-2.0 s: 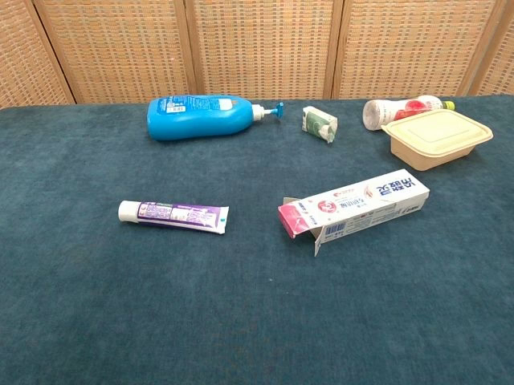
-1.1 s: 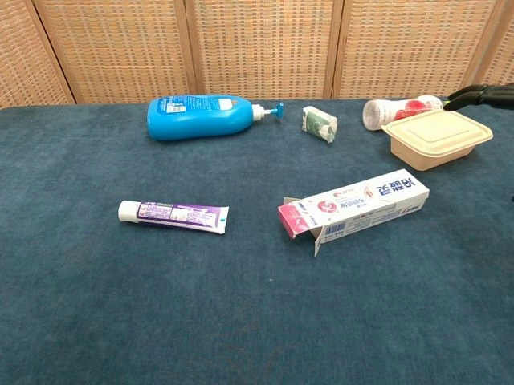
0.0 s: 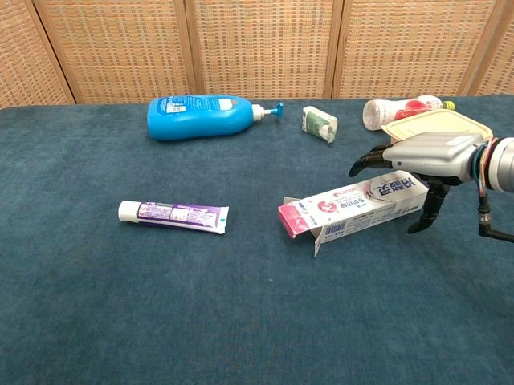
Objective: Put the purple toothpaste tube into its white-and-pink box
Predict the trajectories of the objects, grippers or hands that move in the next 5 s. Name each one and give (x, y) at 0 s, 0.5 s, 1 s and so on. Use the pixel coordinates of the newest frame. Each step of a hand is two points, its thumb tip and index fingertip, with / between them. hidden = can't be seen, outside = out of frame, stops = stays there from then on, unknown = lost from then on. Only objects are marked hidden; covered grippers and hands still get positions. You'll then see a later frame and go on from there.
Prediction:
purple toothpaste tube: (173, 217) (173, 217) (173, 217) (173, 217) (173, 216) (173, 212) (161, 174) (138, 109) (169, 59) (179, 34) (209, 4)
white-and-pink toothpaste box: (359, 208) (377, 210) (428, 168) (461, 149) (473, 149) (479, 148) (474, 148) (455, 153) (434, 151) (411, 134) (380, 127)
left robot hand: outside outside (51, 203)/(101, 113) (106, 226)/(151, 149) (139, 232)/(172, 179) (150, 220)/(167, 199) (142, 177)/(156, 158) (128, 113)/(146, 95) (153, 58)/(170, 38) (160, 18)/(176, 0) (189, 0)/(205, 0)
right robot hand: (410, 231)/(350, 175) (402, 222)/(374, 184) (452, 184)/(428, 143) (483, 169)/(462, 126) (494, 169)/(474, 126) (501, 168)/(481, 125) (496, 169)/(476, 125) (475, 175)/(456, 132) (455, 176)/(438, 134) (430, 161)/(418, 122) (397, 155)/(389, 116)

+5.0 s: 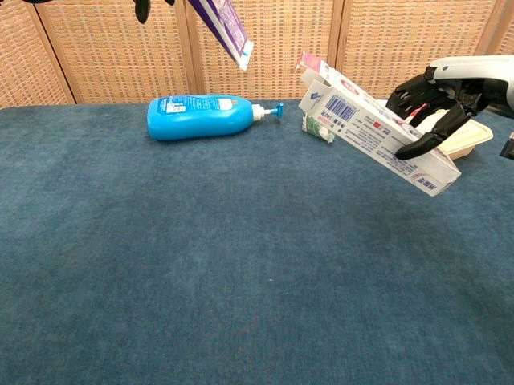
purple toothpaste tube: (209, 4) (227, 14) (227, 22) (255, 18) (266, 19) (263, 11) (264, 11) (275, 26) (298, 48) (320, 93) hidden
white-and-pink toothpaste box: (380, 127) (368, 122) (365, 123) (367, 118) (370, 115) (369, 112) (365, 113) (363, 109) (360, 103) (354, 95) (358, 43)
left robot hand: (189, 0)/(205, 0) (207, 0)/(222, 0) (204, 0)/(222, 0) (232, 0)/(249, 0) (244, 0)/(261, 0) (242, 0)/(259, 0) (243, 0)/(260, 0) (256, 1)/(271, 0) (269, 8)/(281, 0) outside outside
right robot hand: (397, 155)/(389, 116) (384, 151)/(380, 114) (381, 152)/(377, 114) (379, 148)/(375, 111) (381, 144)/(376, 107) (380, 141)/(374, 104) (378, 143)/(372, 104) (378, 137)/(373, 99) (377, 127)/(374, 92) (376, 106)/(372, 80) (375, 53)/(377, 38)

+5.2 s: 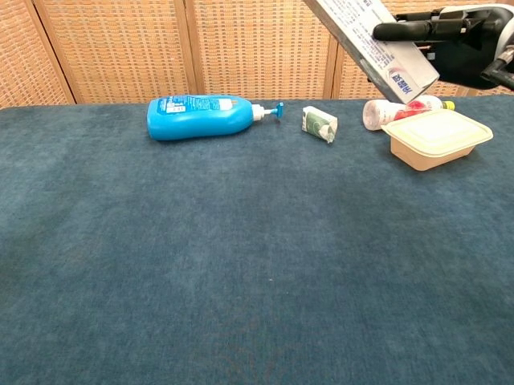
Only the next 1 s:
white-and-pink toothpaste box: (360, 22) (374, 104) (381, 184)
right robot hand: (374, 32)/(379, 22) (389, 116)/(384, 89) (418, 173)/(392, 111)

